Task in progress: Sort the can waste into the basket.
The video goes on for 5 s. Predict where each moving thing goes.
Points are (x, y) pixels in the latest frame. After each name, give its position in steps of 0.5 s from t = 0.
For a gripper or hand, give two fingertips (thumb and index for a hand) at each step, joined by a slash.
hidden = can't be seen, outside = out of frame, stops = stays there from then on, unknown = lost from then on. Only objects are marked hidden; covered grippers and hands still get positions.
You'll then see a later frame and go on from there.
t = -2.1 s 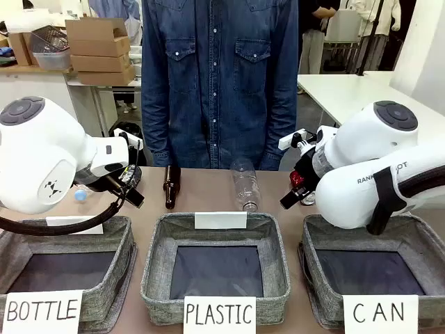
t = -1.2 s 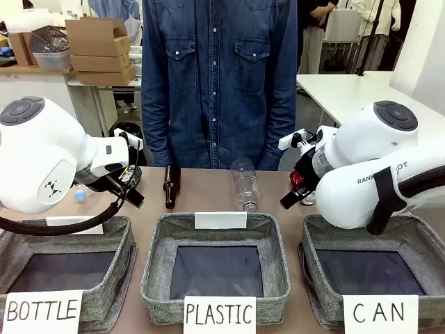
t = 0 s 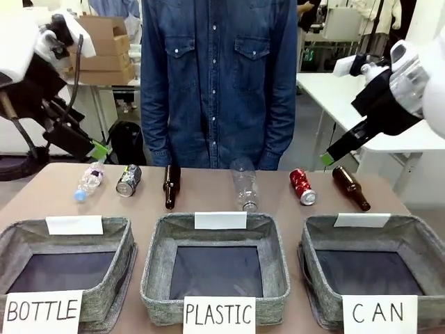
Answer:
brown glass bottle: (350, 187) (350, 187) (350, 187) (350, 187) (350, 187) (350, 187) (316, 158) (222, 29) (211, 33) (163, 100) (89, 211)
hand on the left: outside outside outside outside outside outside outside (182, 167)/(174, 175) (193, 60)/(202, 76) (163, 94)/(161, 111) (102, 199)/(73, 227)
hand on the right: outside outside outside outside (343, 163)/(356, 171) (339, 189)/(362, 189) (309, 148)/(331, 155) (234, 36)/(222, 39) (231, 47)/(213, 63) (246, 106)/(232, 128) (260, 169)/(264, 177)
robot's left gripper: (102, 153)/(83, 122) (87, 147)/(91, 139) (27, 84)/(48, 116) (55, 111)/(60, 145) (49, 104)/(57, 139) stops
robot's right gripper: (350, 145)/(326, 159) (370, 154)/(361, 145) (391, 157)/(398, 117) (392, 158)/(395, 117) (392, 161)/(396, 120) (379, 166)/(375, 129) (442, 180)/(444, 143) (418, 178)/(415, 146) (389, 164)/(377, 140) (321, 174)/(297, 164) (317, 188)/(293, 179)

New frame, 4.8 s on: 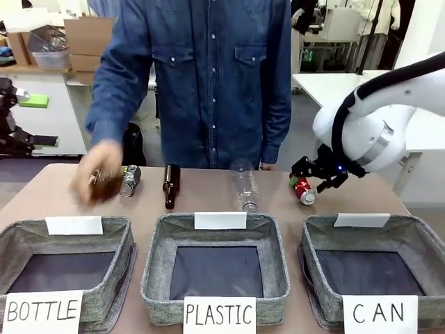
brown glass bottle: (99, 186) (73, 248) (51, 269) (54, 267) (57, 266) stops
red can: (302, 186) (302, 186) (302, 186) (302, 186) (303, 186) (304, 187) (307, 186) (355, 175) (416, 196) (412, 208) (392, 273)
small plastic bottle with blue cap: (90, 182) (90, 182) (90, 182) (90, 182) (90, 182) (90, 182) (90, 182) (90, 182) (103, 170) (172, 106) (206, 35)
hand on the left: (113, 178)/(85, 207) (87, 230)/(54, 256) (122, 164)/(103, 181) outside outside outside (159, 144)/(156, 154) (112, 170)/(90, 172) (111, 169)/(96, 175) (167, 93)/(182, 117) (192, 31)/(225, 35)
robot's right gripper: (318, 189)/(293, 181) (318, 191)/(293, 184) (311, 187)/(286, 186) (309, 186)/(287, 186) (303, 190)/(300, 190) (306, 193)/(299, 193) (307, 191)/(298, 191) (338, 179)/(329, 180) (415, 216)/(411, 219) (409, 220)/(403, 226) (408, 215)/(400, 223)

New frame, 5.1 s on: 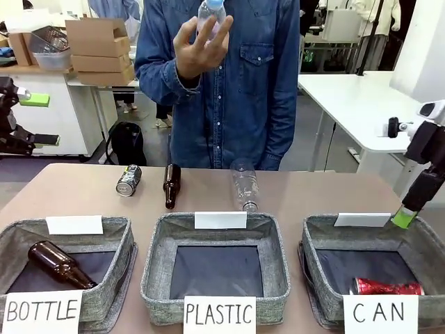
small plastic bottle with blue cap: (211, 21) (195, 102) (194, 189) (193, 276) (190, 272) stops
brown glass bottle: (172, 185) (172, 185) (172, 185) (172, 185) (172, 185) (172, 185) (172, 185) (172, 185) (172, 185) (173, 186) (189, 135)
hand on the left: (195, 19)/(231, 17) (191, 85)/(210, 125) (200, 174)/(199, 201) (210, 263)/(188, 276) (194, 129)/(197, 137) (167, 166)/(161, 173) outside outside (177, 165)/(170, 170) (182, 179)/(173, 184) (194, 125)/(196, 146)
robot's left gripper: (49, 104)/(58, 138) (49, 104)/(58, 138) (49, 104)/(58, 138) (49, 104)/(58, 138) (49, 104)/(58, 138) (49, 104)/(58, 138) (55, 111)/(57, 143) (101, 147)/(71, 155) (103, 150)/(72, 155) (113, 150)/(86, 153) (55, 149)/(35, 156)
robot's right gripper: (409, 214)/(400, 223) (407, 215)/(397, 222) (389, 174)/(398, 139) (382, 159)/(394, 117) (385, 162)/(396, 121) stops

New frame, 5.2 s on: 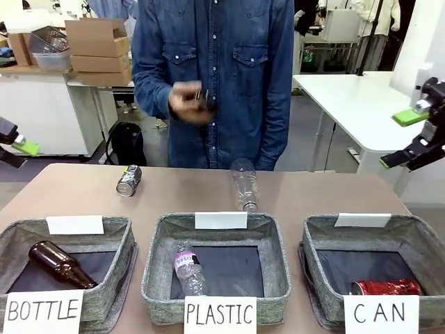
brown glass bottle: (200, 102) (199, 25) (169, 74) (60, 233) (49, 250) (37, 266) (31, 276) stops
hand on the left: (200, 85)/(211, 116) (183, 30)/(197, 22) (157, 72)/(166, 74) (72, 226)/(61, 240) (109, 193)/(103, 206) (146, 161)/(146, 173) (169, 141)/(171, 152) outside outside outside outside
robot's left gripper: (36, 153)/(23, 163) (85, 135)/(73, 150) (29, 124)/(15, 146) (12, 131)/outside outside outside outside (107, 144)/(83, 155) (135, 162)/(109, 164) (142, 176)/(117, 178) (140, 179)/(121, 180)

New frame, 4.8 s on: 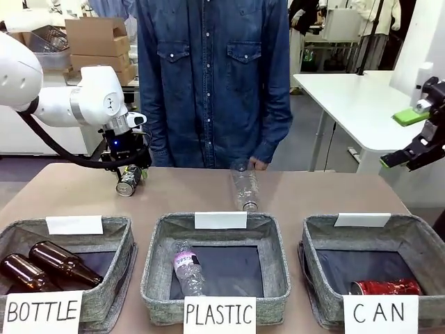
small plastic bottle with blue cap: (190, 272) (190, 272) (190, 272) (190, 272) (190, 272) (190, 272) (185, 271) (179, 270) stops
black patterned can: (129, 181) (130, 181) (128, 177) (78, 169) (29, 162) (31, 160) (24, 154) (20, 149) (69, 150) (171, 169) (308, 199)
large clear plastic bottle: (245, 185) (245, 185) (227, 145) (216, 107) (206, 68) (213, 220) (217, 265) (224, 269) (225, 266) stops
hand on the right: (250, 166)/(256, 173) (241, 161)/(263, 175) (220, 125)/(241, 152) (222, 96)/(218, 127) (225, 66)/(195, 102) (210, 199)/(233, 218) (212, 244)/(222, 268) (225, 227)/(221, 245) (243, 186)/(246, 197) (249, 169)/(255, 177) (248, 169)/(253, 176)
robot's left gripper: (136, 181)/(127, 181) (131, 181)/(130, 181) (133, 177)/(122, 177) (100, 151)/(88, 151) (38, 163)/(35, 161) (39, 166)/(36, 163) (42, 165)/(47, 158) outside (20, 154)/(26, 149) (187, 158)/(190, 152) (354, 192)/(345, 183)
robot's right gripper: (386, 162)/(397, 121) (386, 162)/(397, 121) (386, 162)/(397, 121) (386, 162)/(397, 121) (386, 162)/(397, 121) (386, 162)/(397, 121) (386, 162)/(397, 121) (386, 162)/(397, 121) (389, 162)/(399, 121) outside outside

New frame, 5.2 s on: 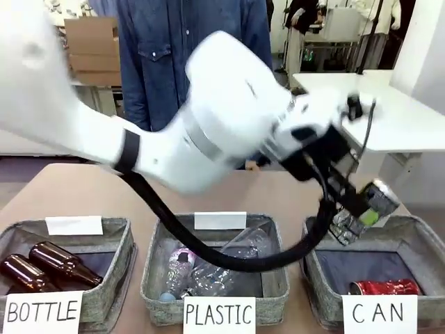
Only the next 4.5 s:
red can: (385, 289) (385, 289) (389, 290) (395, 289) stops
black patterned can: (363, 212) (353, 213) (351, 258) (366, 258) (374, 253) stops
hand on the right: (247, 168)/(252, 176) outside outside outside (231, 168)/(229, 176) outside outside outside outside outside
robot's left gripper: (376, 216)/(366, 205) (360, 217)/(352, 205) (367, 224)/(350, 199) (366, 221)/(348, 195) (326, 195)/(309, 175) (145, 115)/(135, 123) (51, 74)/(63, 113) (35, 80)/(54, 124) (33, 75)/(52, 119) (33, 75)/(52, 119)
robot's right gripper: outside outside outside outside outside outside (328, 143)/(316, 103) (326, 127)/(309, 84) (322, 129)/(306, 86) (322, 129)/(306, 85)

